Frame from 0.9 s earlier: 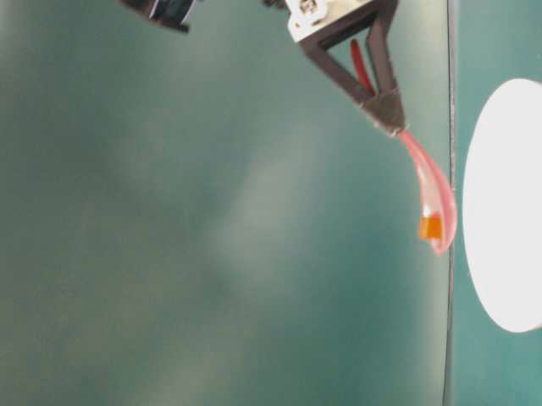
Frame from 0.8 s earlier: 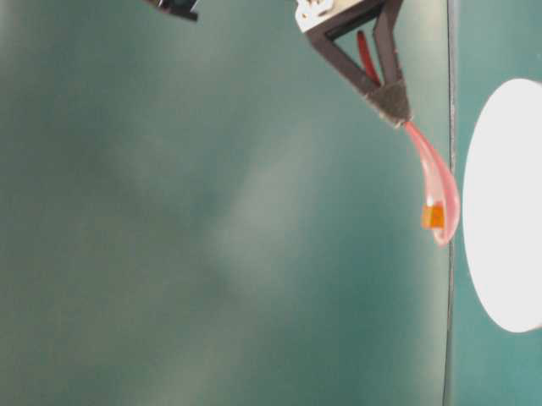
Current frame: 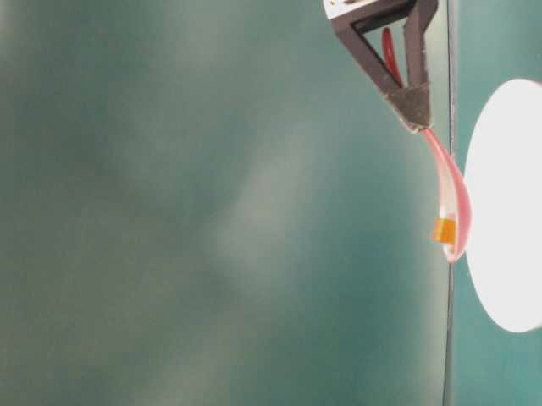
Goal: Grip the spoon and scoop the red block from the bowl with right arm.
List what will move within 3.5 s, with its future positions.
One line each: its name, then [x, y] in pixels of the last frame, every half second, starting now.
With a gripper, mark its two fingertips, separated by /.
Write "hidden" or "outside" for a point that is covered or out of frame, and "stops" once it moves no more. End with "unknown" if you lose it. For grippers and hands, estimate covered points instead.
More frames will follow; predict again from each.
red plastic spoon: [441, 162] [394, 156] [306, 156] [293, 163] [281, 170] [272, 176] [274, 175] [276, 174]
small orange-red block: [445, 231] [399, 222] [303, 222] [291, 229] [279, 237] [270, 243] [273, 241] [275, 240]
black robot gripper: [418, 132]/[426, 129] [364, 125]/[376, 122] [276, 121]/[291, 119] [263, 129]/[279, 126] [251, 137]/[267, 134] [241, 143]/[258, 140] [244, 143]/[261, 140] [246, 143]/[263, 140]

